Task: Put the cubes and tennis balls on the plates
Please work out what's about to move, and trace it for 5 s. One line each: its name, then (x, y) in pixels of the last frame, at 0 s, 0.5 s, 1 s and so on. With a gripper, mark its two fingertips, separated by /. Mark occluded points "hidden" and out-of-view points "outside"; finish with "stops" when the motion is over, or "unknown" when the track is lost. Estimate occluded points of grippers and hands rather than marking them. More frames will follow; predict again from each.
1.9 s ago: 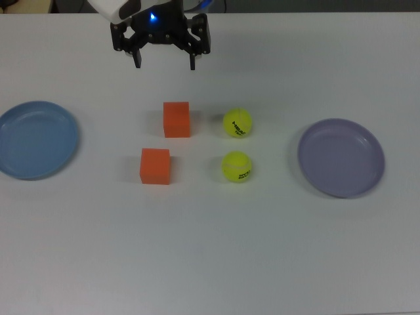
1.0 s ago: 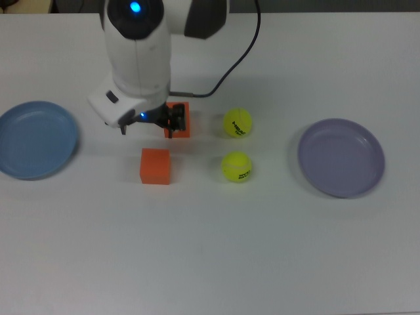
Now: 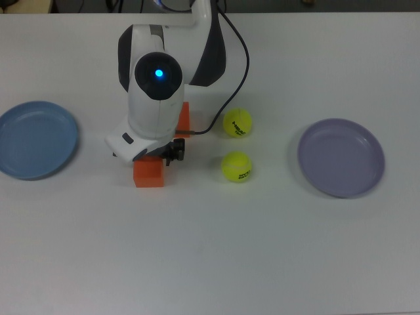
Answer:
orange cube: (149, 170) (131, 172) (39, 140) (26, 133) (35, 136) stops
orange cube: (177, 119) (177, 119) (177, 119) (177, 119) (177, 119) (177, 119) (177, 119) (177, 119) (170, 120) (105, 108) (32, 109)
gripper: (131, 161)/(168, 163) (123, 163)/(150, 166) (34, 130)/(61, 138) (18, 123)/(44, 129) (15, 122)/(52, 130) (43, 114)/(86, 120) (148, 125)/(188, 125) (159, 122)/(195, 121) (158, 118)/(185, 118) (104, 104)/(131, 109) (31, 101)/(56, 110)

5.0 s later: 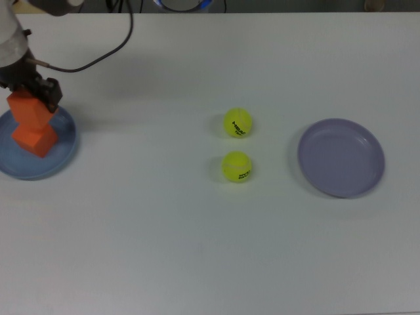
orange cube: (32, 109) (25, 122) (17, 122) (19, 117) (22, 114) stops
yellow tennis ball: (236, 167) (236, 167) (236, 167) (236, 167) (236, 167) (236, 167) (236, 167) (228, 165) (230, 165) (261, 156) (331, 139)
gripper: (31, 101)/(56, 110) (26, 113)/(48, 123) (20, 118)/(42, 129) (14, 103)/(40, 116) (9, 102)/(42, 117) (27, 71)/(70, 84) (170, 138)/(212, 141) (214, 159)/(251, 162) (217, 162)/(242, 164) (247, 153)/(274, 154) (325, 137)/(350, 134)

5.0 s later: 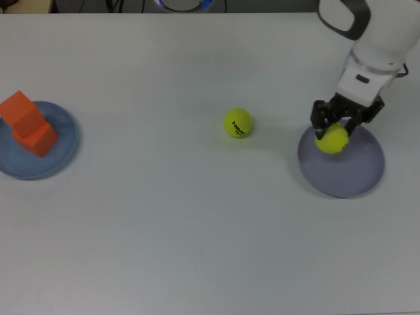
yellow tennis ball: (331, 138) (331, 148) (328, 150) (325, 148) (325, 148) (325, 148) (325, 148) (342, 151) (372, 156) stops
yellow tennis ball: (238, 123) (238, 123) (238, 123) (238, 123) (235, 123) (232, 124) (253, 126) (302, 133) (328, 142) (319, 145) (317, 145)
gripper: (322, 136)/(347, 133) (324, 149)/(351, 145) (301, 98)/(341, 97) (235, 118)/(272, 118) (223, 117)/(257, 117) (222, 119)/(245, 119) (230, 123)/(254, 123) (299, 128)/(321, 124) (321, 137)/(342, 134) (318, 133)/(353, 129) (230, 86)/(276, 88)

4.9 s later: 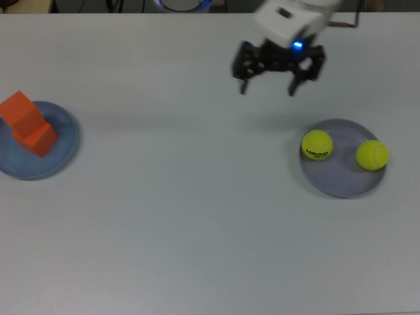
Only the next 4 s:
gripper: (245, 92)/(290, 93) (160, 71)/(208, 76) (126, 24)/(174, 31) (127, 22)/(175, 29) (126, 22)/(175, 29) (124, 22)/(173, 28) (121, 22)/(170, 27) (125, 23)/(173, 27) (125, 23)/(174, 27)

